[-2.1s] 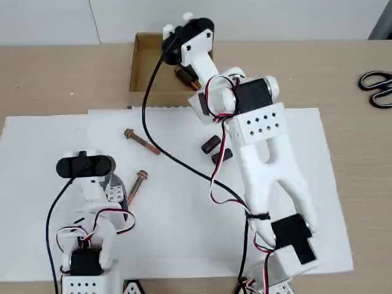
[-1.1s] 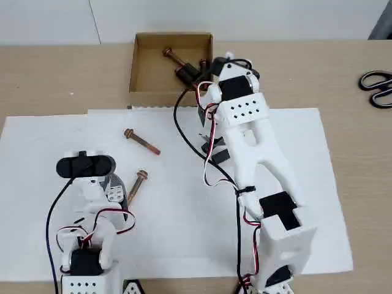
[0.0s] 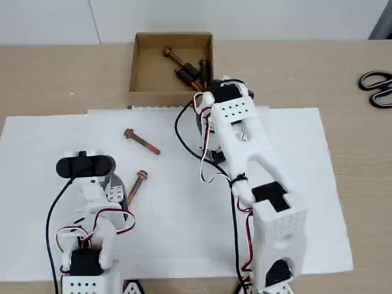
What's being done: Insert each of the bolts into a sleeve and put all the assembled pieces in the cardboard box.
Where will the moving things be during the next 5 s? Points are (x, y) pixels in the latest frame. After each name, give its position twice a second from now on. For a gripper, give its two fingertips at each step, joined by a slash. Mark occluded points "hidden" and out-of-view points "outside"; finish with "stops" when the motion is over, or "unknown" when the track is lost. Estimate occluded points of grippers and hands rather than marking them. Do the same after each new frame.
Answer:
black sleeve: (222, 156) (222, 156) (222, 158) (221, 150) (246, 149) (288, 153) (296, 183) (298, 192) (303, 193) stops
left gripper: (105, 167)/(110, 167) (105, 167)/(110, 167) (105, 167)/(110, 167) (105, 167)/(110, 167) (105, 166)/(110, 166) (104, 165)/(110, 165) (89, 158)/(99, 158) (103, 140)/(121, 141) (120, 171)/(141, 178) (124, 176)/(144, 185) (126, 177)/(145, 185)
right gripper: (211, 153)/(240, 143) (211, 151)/(240, 143) (214, 158)/(231, 153) (215, 151)/(229, 148) (239, 149)/(253, 148) (281, 152)/(295, 154) (289, 181)/(304, 184) (290, 190)/(306, 194) stops

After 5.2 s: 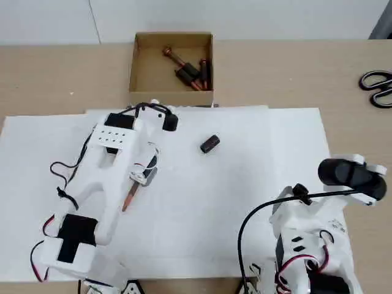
black sleeve: (301, 194) (301, 194) (301, 193) (302, 192) (298, 189) (270, 181) (242, 173) (211, 175) (184, 190) (174, 193) (174, 192)
copper-colored bolt: (134, 190) (134, 190) (132, 190) (131, 184) (129, 174) (125, 169) (122, 165) (127, 162) (143, 165) (152, 169) (154, 171)
left gripper: (127, 178)/(146, 185) (124, 178)/(141, 185) (129, 181)/(139, 186) (131, 176)/(138, 179) (129, 166)/(136, 168) (121, 162)/(129, 161) (113, 157)/(122, 154) (115, 156)/(125, 150) (132, 158)/(142, 153) (142, 162)/(152, 156) (145, 164)/(155, 158)
right gripper: (292, 190)/(308, 193) (292, 190)/(308, 193) (292, 189)/(308, 192) (292, 187)/(309, 190) (288, 184)/(305, 187) (260, 179)/(277, 178) (233, 174)/(249, 169) (203, 179)/(218, 171) (178, 194)/(190, 184) (168, 198)/(180, 187) (168, 197)/(180, 187)

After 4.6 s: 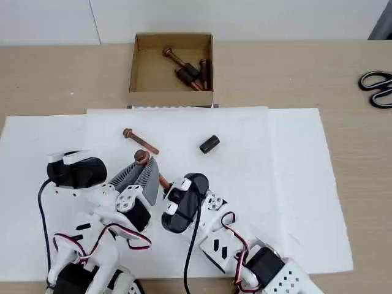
black sleeve: (173, 192) (174, 192) (176, 190) (175, 191) (191, 182) (213, 165) (217, 114) (194, 74) stops
copper-colored bolt: (153, 170) (155, 171) (168, 186) (172, 189) (190, 181) (206, 173) hidden hidden hidden hidden (190, 71)
left gripper: (143, 162)/(153, 157) (146, 164)/(156, 159) (157, 178)/(168, 175) (156, 174)/(174, 179) (139, 169)/(152, 171) (123, 165)/(131, 164) (123, 166)/(128, 166) stops
right gripper: (168, 197)/(179, 187) (168, 197)/(180, 187) (171, 195)/(183, 185) (170, 196)/(181, 186) (185, 187)/(198, 177) (206, 169)/(219, 160) (210, 118)/(224, 110) (188, 79)/(199, 70) (183, 76)/(197, 65) (183, 75)/(201, 62) (193, 79)/(214, 69)

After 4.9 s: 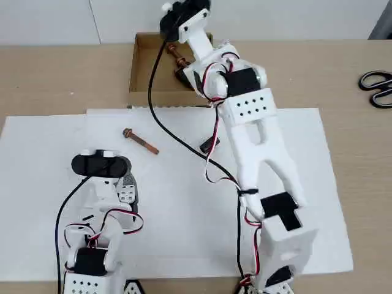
black sleeve: (210, 144) (210, 144) (210, 144) (210, 144) (210, 144) hidden hidden hidden hidden (323, 186) (324, 188)
left gripper: (123, 166)/(128, 166) (123, 166)/(128, 166) (123, 166)/(128, 166) (123, 166)/(128, 166) (123, 166)/(128, 166) (119, 165)/(125, 165) (113, 162)/(120, 162) (108, 160)/(114, 160) (103, 142)/(112, 142) (109, 129)/(125, 123) (117, 132)/(136, 123)
right gripper: (189, 73)/(208, 62) (211, 99)/(236, 95) (210, 131)/(238, 126) (200, 135)/(227, 126) (200, 141)/(221, 133) (219, 136)/(237, 131) (250, 123)/(267, 122) (281, 110)/(297, 114) (298, 136)/(313, 141) (309, 172)/(325, 178) (315, 185)/(332, 191)

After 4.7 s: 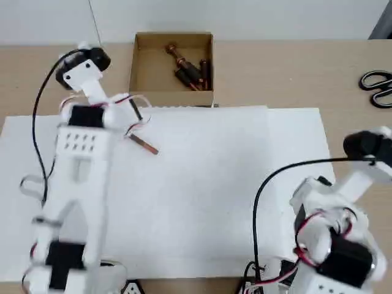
black sleeve: (323, 186) (325, 190) (327, 194) (328, 195) (320, 192) (281, 178) (238, 180) (195, 182) (168, 190) (163, 191) (164, 188)
copper-colored bolt: (141, 142) (141, 142) (141, 142) (140, 142) (138, 136) (133, 114) (125, 134) (118, 155) (127, 162) (139, 166) (145, 170)
left gripper: (113, 127)/(134, 118) (119, 135)/(137, 126) (125, 144)/(141, 134) (128, 147)/(141, 138) (131, 135)/(139, 131) (126, 111)/(135, 107) (118, 130)/(128, 126) (109, 150)/(120, 144) (118, 157)/(129, 151) (129, 159)/(141, 154) (136, 163)/(147, 158)
right gripper: (314, 183)/(331, 189) (315, 186)/(333, 193) (316, 190)/(334, 196) (317, 191)/(335, 198) (309, 188)/(327, 193) (269, 175)/(288, 176) (229, 181)/(244, 177) (188, 186)/(201, 177) (162, 195)/(174, 184) (158, 197)/(169, 186) (158, 193)/(169, 180)

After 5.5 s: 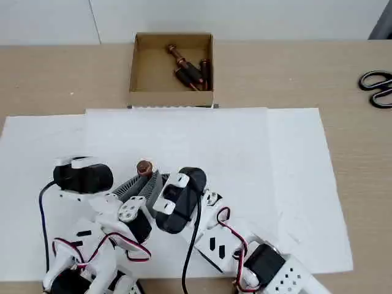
black sleeve: (166, 186) (165, 185) (171, 183) (198, 167) (225, 149) (244, 115) (246, 86) hidden hidden (162, 84) (151, 88)
copper-colored bolt: (156, 181) (158, 183) (170, 183) (197, 167) (225, 148) (244, 113) (246, 82) hidden hidden (162, 84) (151, 88)
left gripper: (146, 175)/(157, 170) (145, 176)/(159, 173) (132, 169)/(155, 170) (119, 170)/(131, 170) (112, 175)/(117, 175) (113, 183)/(118, 183) stops
right gripper: (160, 191)/(171, 179) (160, 190)/(171, 178) (165, 188)/(176, 175) (191, 172)/(204, 162) (217, 151)/(232, 144) (234, 116)/(252, 110) (224, 71)/(241, 64) (186, 48)/(200, 40) (161, 69)/(172, 60) (158, 65)/(175, 49) (165, 47)/(185, 32)

